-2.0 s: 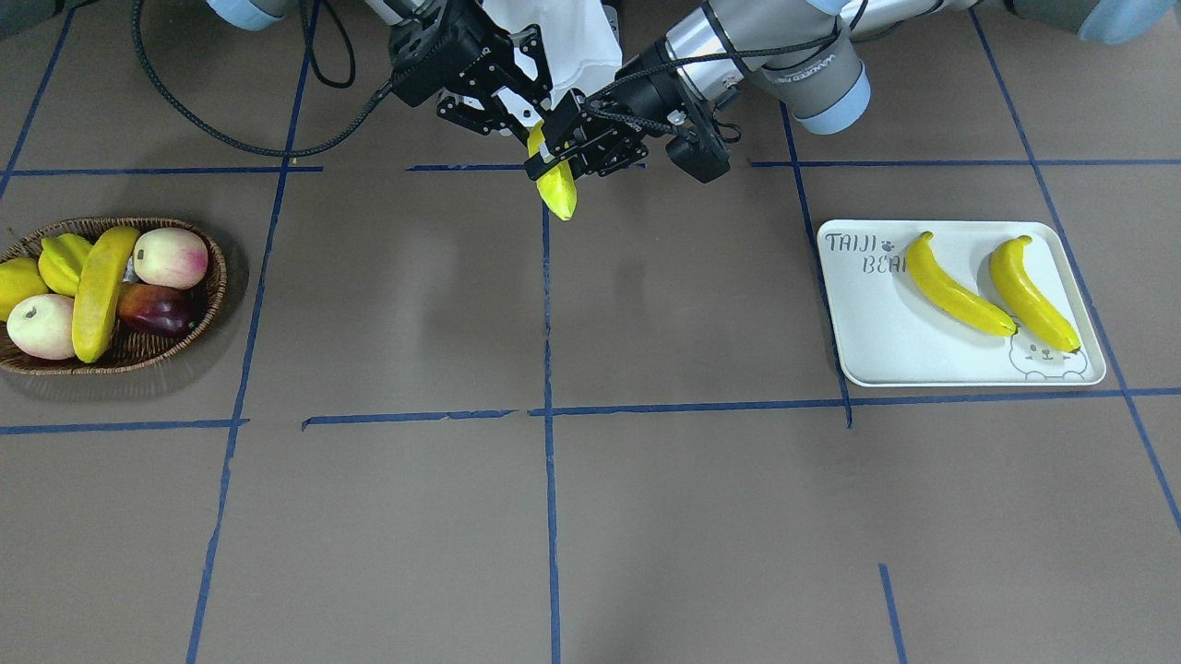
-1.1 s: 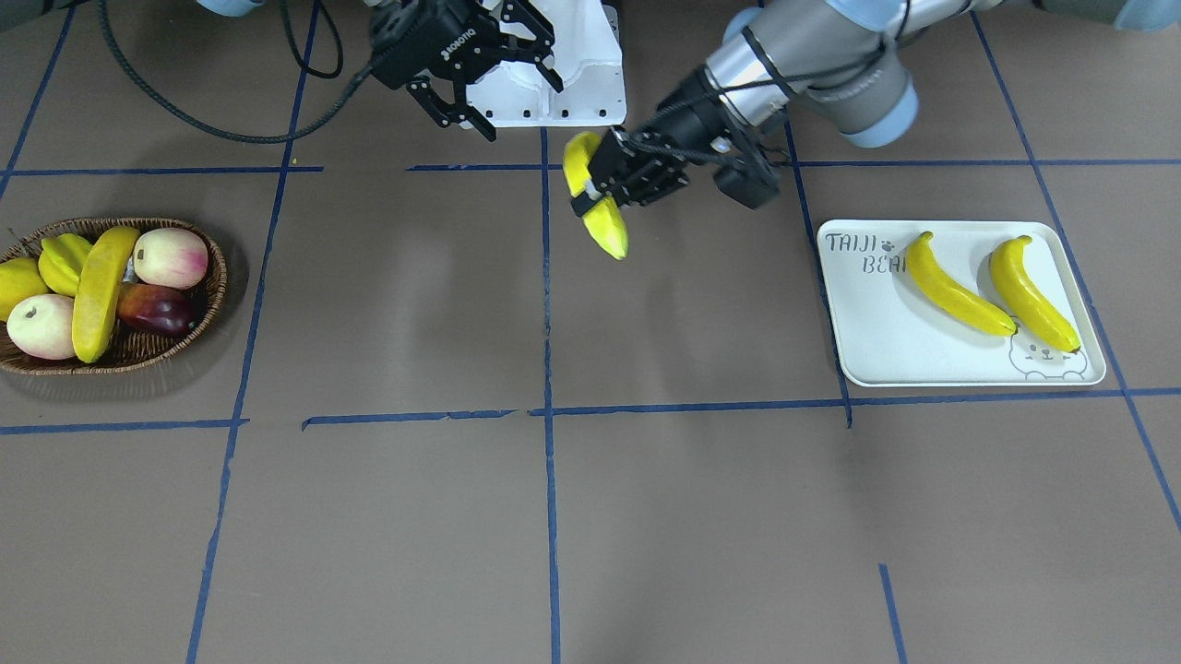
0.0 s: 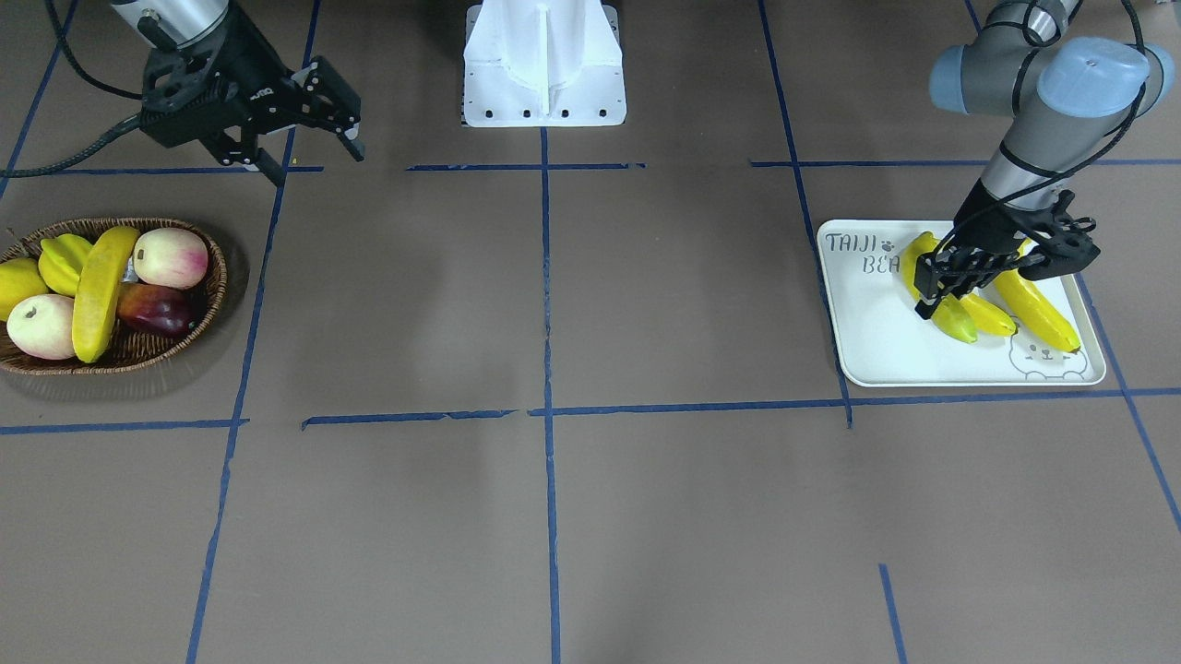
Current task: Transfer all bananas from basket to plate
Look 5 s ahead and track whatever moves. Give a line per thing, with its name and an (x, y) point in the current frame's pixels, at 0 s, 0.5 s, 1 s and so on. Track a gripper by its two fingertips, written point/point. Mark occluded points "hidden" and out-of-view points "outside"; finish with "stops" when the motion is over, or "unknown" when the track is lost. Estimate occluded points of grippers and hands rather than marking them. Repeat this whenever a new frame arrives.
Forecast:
bright yellow banana: (934, 297) (893, 310) stops
large darker yellow banana: (98, 291) (98, 291) (98, 291) (98, 291) (98, 291) (97, 291) (94, 288) (87, 274) (91, 232) (305, 242) (456, 236)
robot's left gripper: (939, 311)/(921, 315) (964, 302)/(913, 312) (960, 299)/(907, 309) (953, 296)/(900, 305) (949, 296)/(896, 305) (944, 298)/(892, 306) (943, 298)/(890, 306) (942, 298)/(890, 306) (939, 297)/(886, 304) (853, 306)/(802, 314) (712, 256)/(669, 261)
robot's right gripper: (360, 158)/(288, 182) (306, 180)/(231, 202) (250, 193)/(174, 212) (169, 199)/(93, 216) (138, 252)/(67, 253) (127, 271)/(58, 267) (117, 277)/(85, 275) (109, 254)/(79, 254) (101, 206)/(70, 211) (320, 226)/(290, 237) (495, 201)/(470, 216)

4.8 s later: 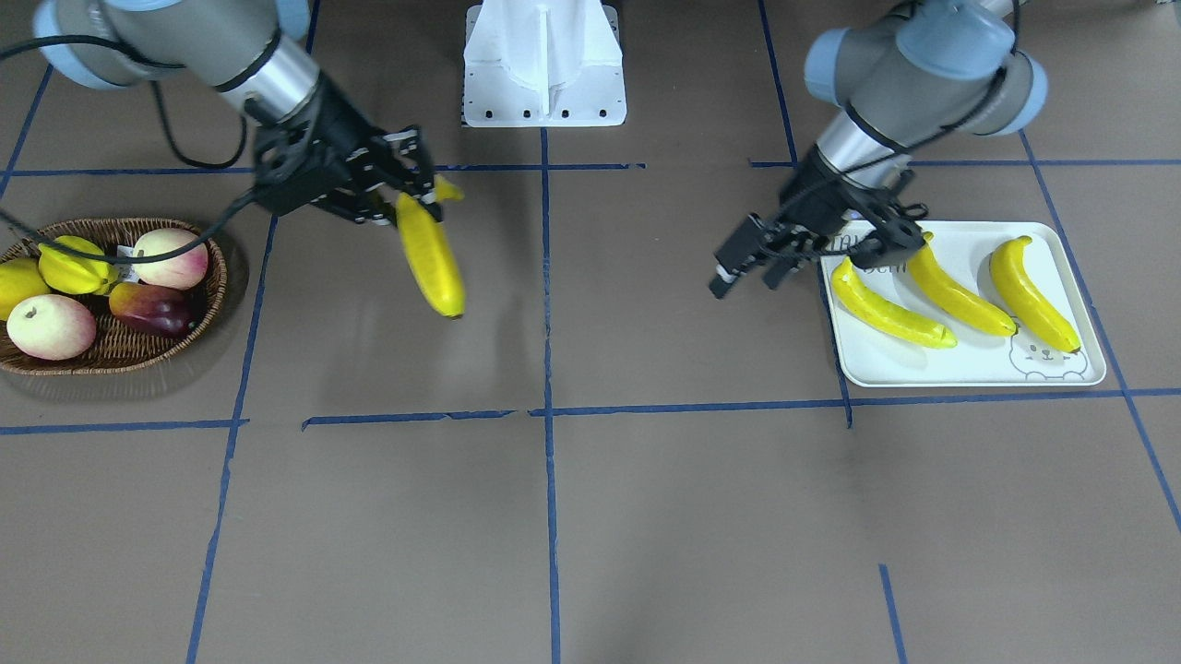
large darker yellow banana: (428, 247) (495, 221) (542, 202) (548, 199) (548, 199) (652, 218) (786, 242) (890, 265) (897, 284) (900, 279) (902, 275)
robot's left gripper: (763, 284)/(714, 291) (647, 222)/(606, 224) (588, 213)/(543, 215) (558, 224)/(524, 226) (546, 228)/(528, 227) (576, 248)/(558, 249) (764, 301)/(747, 306) (913, 290)/(898, 297) (942, 285)/(917, 299) (966, 281)/(924, 303) (1054, 286)/(998, 300)
robot's right gripper: (441, 218)/(414, 232) (537, 182)/(513, 199) (556, 170)/(532, 188) (557, 168)/(534, 186) (558, 167)/(530, 187) (538, 131)/(481, 176) (404, 149)/(341, 186) (293, 197)/(228, 228) (258, 211)/(193, 238) (197, 234)/(123, 258) (72, 258)/outside

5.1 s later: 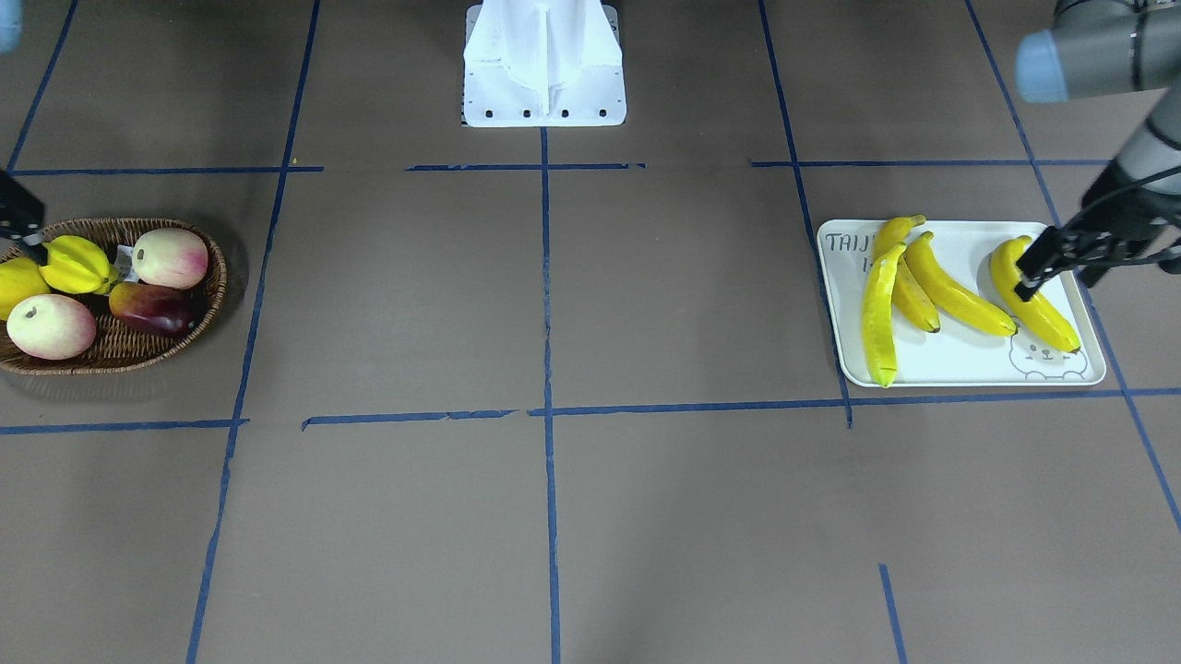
robot's left gripper: (1075, 285)/(1016, 297) outside/(1179, 258) outside outside outside stops
robot's right gripper: (52, 260)/outside outside outside outside outside outside outside outside stops

